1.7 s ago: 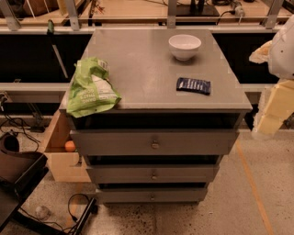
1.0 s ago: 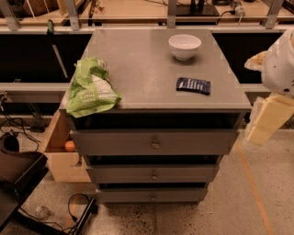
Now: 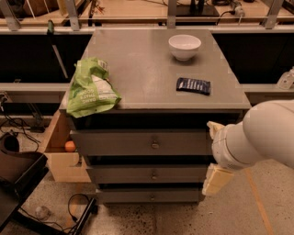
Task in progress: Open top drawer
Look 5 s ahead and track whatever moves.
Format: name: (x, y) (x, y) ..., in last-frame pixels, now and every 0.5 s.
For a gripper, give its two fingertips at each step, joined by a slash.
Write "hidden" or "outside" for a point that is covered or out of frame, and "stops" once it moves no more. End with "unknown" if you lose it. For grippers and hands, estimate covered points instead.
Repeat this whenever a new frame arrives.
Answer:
robot gripper with yellow fingers: (208, 123)/(205, 193) (208, 118)/(203, 187) (202, 120)/(198, 186) (194, 123)/(192, 185) (188, 122)/(188, 182) (183, 122)/(185, 178) (179, 124)/(181, 178) (178, 128)/(178, 168) (177, 131)/(177, 156) (178, 133)/(177, 150) (178, 133)/(177, 150)

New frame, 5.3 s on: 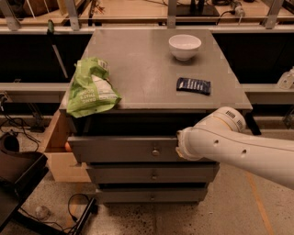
grey top drawer: (155, 140) (155, 140) (155, 140) (155, 140) (155, 140) (155, 140) (155, 140) (155, 141) (155, 141) (155, 145) (156, 148)
robot gripper with yellow fingers: (178, 133)/(177, 150) (178, 133)/(177, 150) (178, 133)/(177, 150) (178, 133)/(177, 150) (178, 133)/(177, 155) (178, 132)/(178, 164) (180, 126)/(181, 178) (179, 129)/(180, 170) (179, 133)/(180, 163) (182, 142)/(183, 162) (186, 150)/(186, 167)

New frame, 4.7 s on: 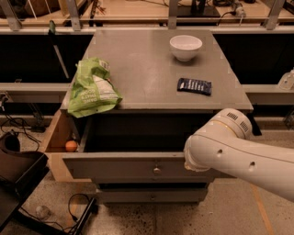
robot gripper with yellow fingers: (186, 149)/(186, 166) (186, 150)/(186, 167) (188, 154)/(188, 171) (190, 157)/(191, 173) (192, 157)/(193, 173) (200, 150)/(201, 162) (212, 131)/(213, 141) (219, 117)/(220, 126) (211, 120)/(211, 129) (201, 128)/(201, 135) (193, 138)/(193, 145)

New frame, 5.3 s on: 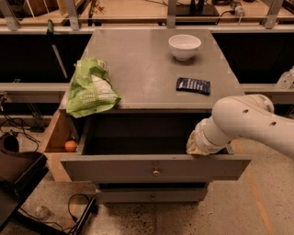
grey top drawer: (156, 149) (157, 155) (157, 161) (157, 161) (157, 161) (157, 161) (157, 161) (157, 166) (157, 171) (158, 175) (158, 179)
robot gripper with yellow fingers: (188, 146)/(188, 152) (195, 158)/(195, 164) (209, 170)/(211, 179) (211, 173)/(213, 181) (205, 165)/(208, 173) (198, 160)/(200, 166) (190, 164)/(192, 171) (191, 176)/(193, 183) (193, 184)/(195, 191) (196, 191)/(199, 198) (198, 197)/(202, 205)

